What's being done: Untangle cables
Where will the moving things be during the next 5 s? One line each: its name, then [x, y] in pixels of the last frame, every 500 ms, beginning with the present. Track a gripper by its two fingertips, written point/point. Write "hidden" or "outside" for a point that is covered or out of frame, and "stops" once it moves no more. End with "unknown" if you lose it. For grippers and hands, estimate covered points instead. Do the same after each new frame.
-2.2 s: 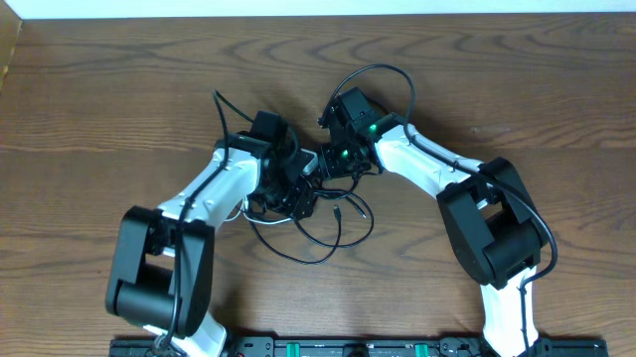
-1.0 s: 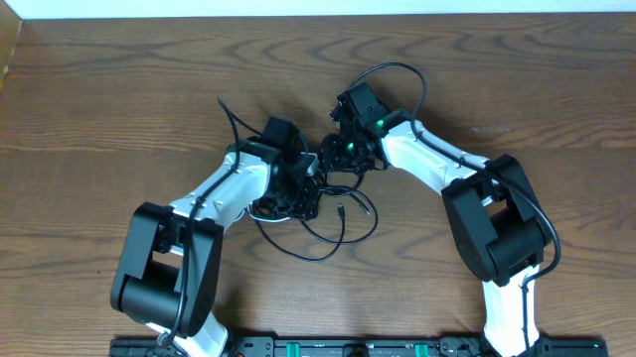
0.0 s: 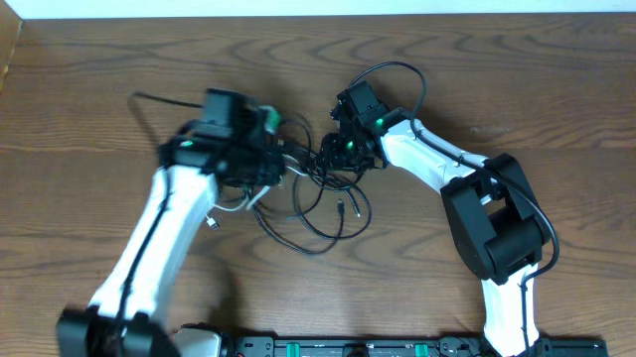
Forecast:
white cable: [248, 190] [243, 192] [254, 196] [265, 194] [277, 193] [279, 191] [274, 188] [270, 186] [263, 184] [246, 179] [221, 176]
robot's left gripper: [285, 169]/[286, 169] [241, 142]/[243, 142] [237, 105]/[239, 105] [251, 153]/[267, 152] [282, 187]/[298, 190] [303, 185]/[326, 191] [308, 182]/[325, 185] [305, 167]/[307, 166] [278, 125]/[279, 125] [264, 99]/[266, 98] [172, 99]/[174, 99]
robot's right gripper: [318, 163]/[335, 164] [318, 163]/[335, 164] [319, 162]/[336, 164] [316, 161]/[336, 163] [316, 161]/[336, 163] [316, 161]/[336, 163] [315, 161]/[337, 163] [315, 161]/[337, 163] [315, 160]/[337, 163] [311, 160]/[332, 160] [301, 169]/[321, 164]

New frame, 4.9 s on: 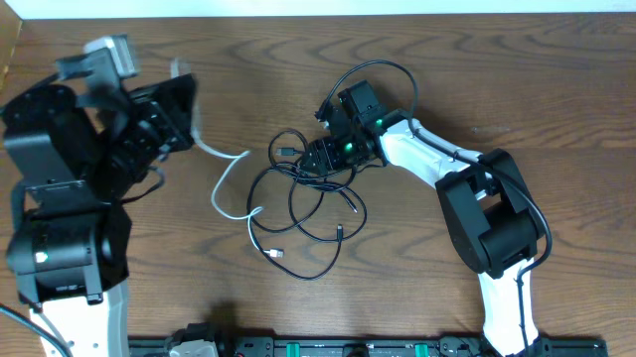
white cable: [221, 169] [221, 206] [227, 222] [230, 226] [232, 228] [235, 229] [233, 204] [228, 162] [215, 147] stops
robot's left gripper: [186, 81]/[188, 81] [194, 164]/[196, 163] [212, 207]/[225, 202] [200, 197]/[231, 188] [203, 203]/[237, 193] [221, 211]/[242, 203] [231, 213]/[233, 213] [205, 107]/[207, 107] [186, 45]/[187, 44] stops
robot's right gripper: [302, 167]/[322, 163] [299, 169]/[321, 163] [298, 170]/[321, 163] [298, 170]/[321, 163] [298, 170]/[321, 163] [298, 170]/[321, 163] [298, 170]/[321, 163] [297, 169]/[319, 163] [282, 166]/[298, 154] [241, 192]/[254, 167] [233, 193]/[238, 186]

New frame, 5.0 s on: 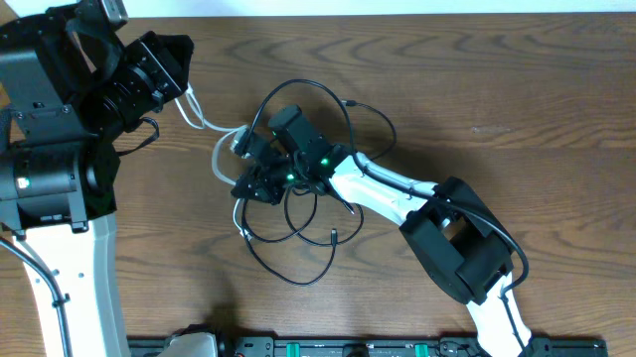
white cable: [214, 143] [238, 111] [272, 100] [282, 105] [289, 113] [286, 129] [281, 148] [276, 166] [277, 165] [278, 165] [284, 166]
robot's left gripper: [187, 41]/[189, 40] [198, 64]/[199, 63] [224, 73]/[226, 72] [246, 93]/[248, 92] [231, 89]/[233, 88] [219, 73]/[221, 72] [231, 101]/[233, 100] [263, 109]/[265, 108] [267, 110]/[269, 108] [270, 110]/[273, 108] [246, 114]/[262, 101]
robot's right gripper: [233, 193]/[238, 186] [253, 150]/[253, 150] [279, 129]/[279, 129] [282, 141]/[282, 141] [315, 162]/[315, 162] [304, 220]/[304, 220] [281, 150]/[281, 150] [274, 149]/[276, 145] [273, 150]/[278, 139] [272, 138]/[273, 137] [291, 145]/[291, 145]

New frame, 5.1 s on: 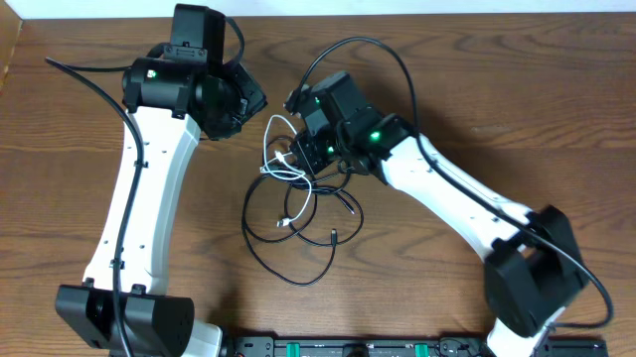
white cable: [285, 167] [281, 180] [279, 179] [302, 146] [419, 72] hidden hidden hidden [622, 75] hidden [623, 75]
robot's left gripper: [244, 114]/[260, 101] [228, 116]/[245, 102] [229, 116]/[245, 103] [228, 117]/[245, 104] [228, 117]/[245, 104] [228, 117]/[245, 104] [228, 118]/[245, 104] [228, 116]/[245, 102] [250, 125]/[270, 116] [274, 178]/[296, 175] [277, 202]/[297, 200]
robot's right gripper: [292, 149]/[292, 148] [280, 185]/[294, 166] [281, 186]/[287, 176] [300, 135]/[300, 135] [443, 19]/[443, 19] outside outside [620, 41]/outside outside [460, 68]/[480, 72] [423, 97]/[451, 93]

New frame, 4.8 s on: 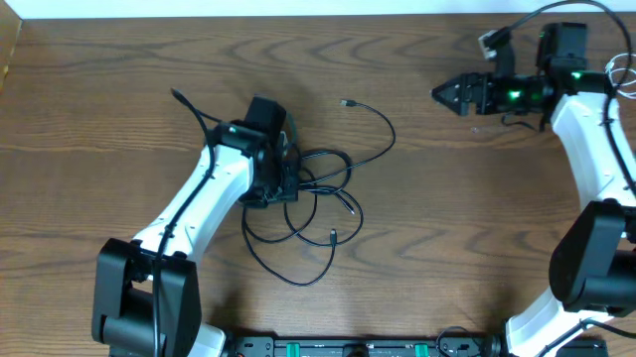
long black cable: [312, 191] [312, 191] [312, 191] [306, 157] [300, 121] [288, 107] [274, 107] [272, 109] [270, 110] [262, 117] [230, 117]
short black cable: [306, 202] [306, 202] [306, 202] [304, 204] [302, 207] [292, 216] [290, 214] [286, 214] [283, 214] [283, 216] [265, 216]
robot's left gripper: [275, 198]/[296, 196] [282, 204]/[297, 203] [276, 204]/[289, 203] [281, 207]/[283, 207] [304, 77]/[306, 77] [270, 36]/[272, 36] [261, 46]/[263, 45] [255, 55]/[257, 54] [254, 64]/[256, 63] [216, 55]/[218, 55] [214, 54]/[216, 53]
robot's right gripper: [433, 93]/[460, 91] [408, 107]/[438, 99] [400, 111]/[430, 102] [400, 113]/[430, 105] [374, 125]/[402, 114] [357, 127]/[380, 116] [337, 135]/[348, 126] [288, 152]/[312, 149] [302, 160]/[314, 160] [361, 149]/[361, 149] [304, 148]/[322, 142]

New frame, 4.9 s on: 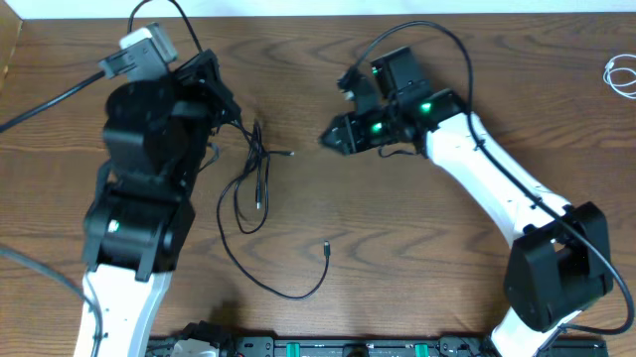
long black cable: [229, 117] [235, 117] [241, 120] [241, 139] [242, 159] [245, 179] [250, 196] [250, 196] [250, 196] [251, 189] [252, 151]
short black cable: [263, 216] [269, 217] [279, 216] [313, 201] [347, 186] [369, 176] [372, 176] [372, 176] [372, 176] [372, 169] [372, 137]
robot's left gripper: [209, 54]/[211, 53] [221, 45]/[223, 44] [217, 46]/[219, 45] [134, 63]/[135, 61] [125, 75]/[127, 73] [173, 132]/[175, 131] [179, 144]/[204, 134] [273, 152]/[300, 160] [331, 183]/[351, 198] [332, 175]/[343, 183] [321, 91]/[323, 92]
robot's right gripper: [320, 141]/[334, 137] [285, 167]/[308, 166] [315, 178]/[315, 178] [430, 141]/[430, 141] [499, 148]/[499, 148] [474, 141]/[474, 141] [483, 137]/[483, 137] stops

